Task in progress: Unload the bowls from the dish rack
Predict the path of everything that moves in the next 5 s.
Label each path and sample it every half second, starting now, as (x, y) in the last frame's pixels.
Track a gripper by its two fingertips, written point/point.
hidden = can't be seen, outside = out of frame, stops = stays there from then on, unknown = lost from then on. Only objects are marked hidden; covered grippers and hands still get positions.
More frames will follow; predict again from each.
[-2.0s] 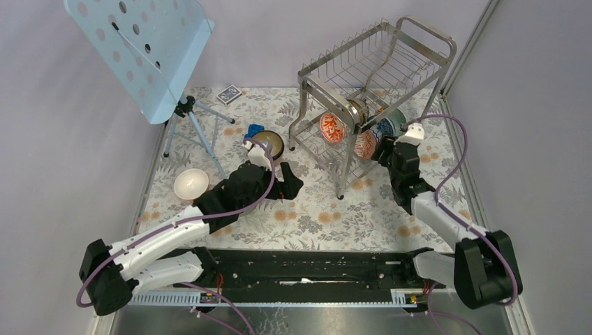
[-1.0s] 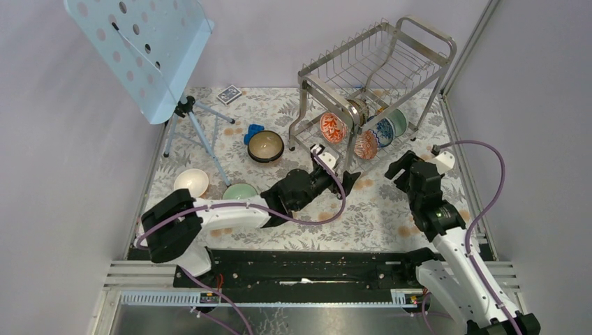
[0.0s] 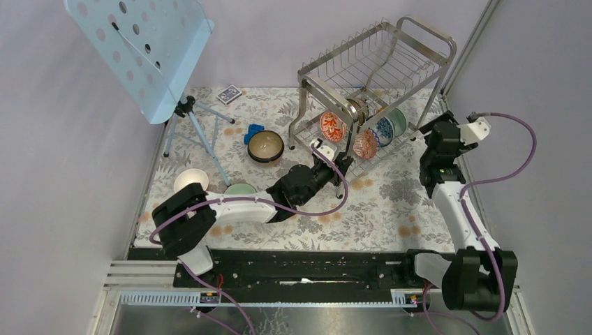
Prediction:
blue zigzag bowl with red patterned inside: (365, 144) (365, 144) (365, 144) (365, 144) (364, 145) (360, 145) (357, 145) (357, 144) (356, 138) (352, 130) (351, 129)
blue and white floral bowl: (383, 131) (383, 131) (383, 131) (383, 131) (382, 134) (381, 139) (379, 145) (379, 148) (377, 142) (373, 134) (371, 132)
orange and white bowl: (333, 127) (333, 127) (333, 127) (333, 127) (335, 126) (339, 123) (345, 120) (352, 119) (352, 113) (349, 104) (349, 103)
dark patterned bowl: (356, 112) (356, 112) (356, 112) (356, 112) (359, 113) (366, 116) (374, 119) (382, 122) (381, 117) (377, 109) (377, 107)
pale green bowl: (394, 123) (394, 123) (394, 123) (394, 123) (395, 126) (397, 135) (399, 144) (400, 152) (399, 147) (394, 138) (392, 137)
robot's left gripper: (345, 152)/(352, 157) (346, 153)/(352, 157) (346, 154)/(351, 158) (346, 154)/(352, 158) (344, 151)/(350, 155) (338, 142)/(344, 145) (312, 122)/(318, 124) (309, 111)/(315, 113) (306, 107)/(312, 108) (295, 106)/(303, 108) (279, 110)/(303, 113)
robot's right gripper: (435, 121)/(450, 139) (425, 109)/(445, 121) (426, 89)/(445, 101) (434, 90)/(440, 94) (438, 96)/(444, 100) (443, 115)/(449, 120) (433, 133)/(440, 139) (428, 146)/(436, 152) (424, 140)/(432, 145) (415, 130)/(423, 135) (403, 134)/(423, 146)

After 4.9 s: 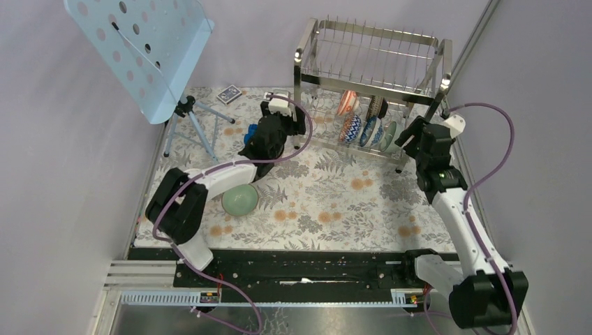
robot's left gripper: (281, 109)/(303, 112) (262, 126)/(287, 123) (309, 162)/(331, 169) (330, 151)/(351, 160) (334, 131)/(350, 139) (344, 124)/(357, 132) (343, 129)/(352, 134) (349, 130)/(354, 134) (353, 132)/(355, 134) (353, 130)/(354, 131) (350, 127)/(351, 128)
robot's right gripper: (403, 133)/(422, 144) (396, 156)/(414, 169) (367, 195)/(381, 204) (362, 201)/(377, 208) stops

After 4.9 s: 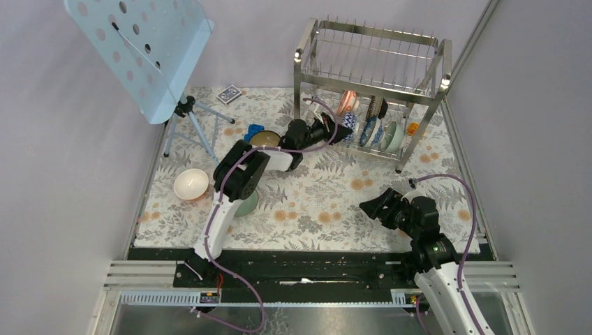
blue zigzag bowl with red patterned inside: (348, 127) (349, 127) (348, 128) (345, 134) (341, 142) (331, 177) (311, 197) (301, 202) (307, 216) (310, 239) (315, 243)
robot's left gripper: (350, 127)/(351, 128) (352, 126)/(353, 127) (353, 128)/(353, 128) (345, 131)/(345, 131) (343, 143)/(343, 143) (336, 183)/(336, 183) (319, 212)/(320, 213) (313, 223)/(313, 223) (310, 235)/(310, 236) (305, 260)/(305, 261) (309, 263)/(309, 263)
robot's right gripper: (360, 205)/(373, 211) (360, 204)/(373, 210) (360, 204)/(373, 210) (361, 203)/(373, 209) (363, 198)/(376, 204) (363, 191)/(376, 198) (348, 193)/(363, 198) (352, 200)/(368, 204) (337, 202)/(356, 199) (331, 216)/(347, 208) (322, 232)/(337, 223)

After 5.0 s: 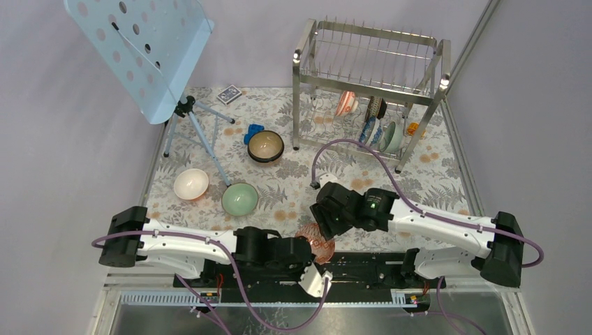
blue zigzag bowl with red patterned inside: (315, 243) (315, 244) (316, 242) (321, 233) (326, 219) (324, 215) (317, 214) (312, 208) (307, 199) (300, 191) (301, 189)
robot's left gripper: (309, 263)/(309, 263) (309, 263)/(309, 263) (311, 262)/(310, 262) (314, 227)/(313, 259) (293, 192)/(318, 208) (293, 204)/(316, 199) (294, 210)/(306, 209) (300, 213)/(301, 213) (292, 201)/(292, 201) (286, 196)/(287, 196) (287, 195)/(289, 194)
robot's right gripper: (322, 232)/(336, 223) (320, 233)/(331, 227) (328, 233)/(328, 233) (336, 223)/(336, 223) (344, 215)/(344, 215) (342, 214)/(342, 214) (334, 213)/(334, 213) (329, 213)/(332, 214) (329, 212)/(353, 214) (340, 215)/(364, 216) (345, 210)/(370, 213)

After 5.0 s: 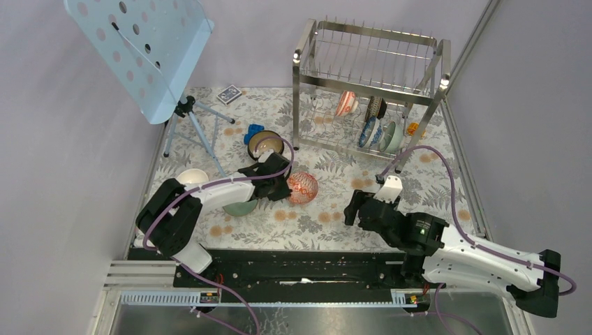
robot's left gripper: (286, 195)/(289, 193) (278, 194)/(296, 186) (274, 175)/(296, 171) (293, 154)/(312, 157) (340, 150)/(358, 160) (361, 137)/(377, 145) (362, 126)/(376, 131) (370, 134)/(380, 139) (373, 135)/(377, 137) stops
robot's right gripper: (346, 209)/(371, 212) (346, 208)/(371, 209) (350, 189)/(376, 193) (381, 189)/(401, 204) (375, 196)/(394, 209) (367, 202)/(385, 211) (364, 205)/(382, 213) stops

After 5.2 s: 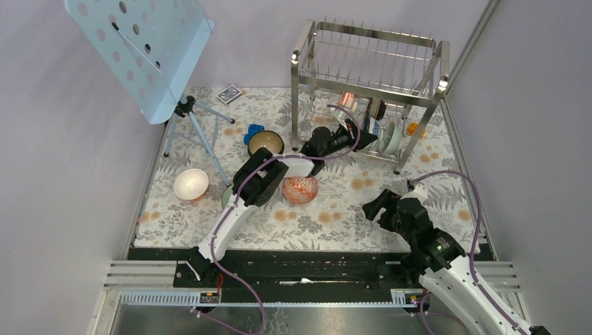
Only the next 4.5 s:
blue and white floral bowl: (371, 132) (370, 132) (371, 129) (366, 124) (362, 129) (339, 158) (307, 180) (303, 203) (304, 216) (311, 223)
robot's left gripper: (376, 134)/(376, 135) (372, 132)/(372, 132) (372, 129)/(372, 129) (367, 123)/(367, 123) (362, 130)/(362, 130) (339, 164)/(340, 165) (316, 193)/(316, 194) (309, 228)/(309, 229) (304, 236)/(304, 237) (311, 243)/(311, 243)
robot's right gripper: (364, 206)/(381, 214) (364, 206)/(381, 214) (364, 206)/(381, 214) (364, 206)/(381, 213) (364, 205)/(382, 212) (364, 203)/(382, 211) (355, 191)/(375, 195) (346, 190)/(365, 190) (330, 204)/(349, 197) (320, 212)/(333, 205)

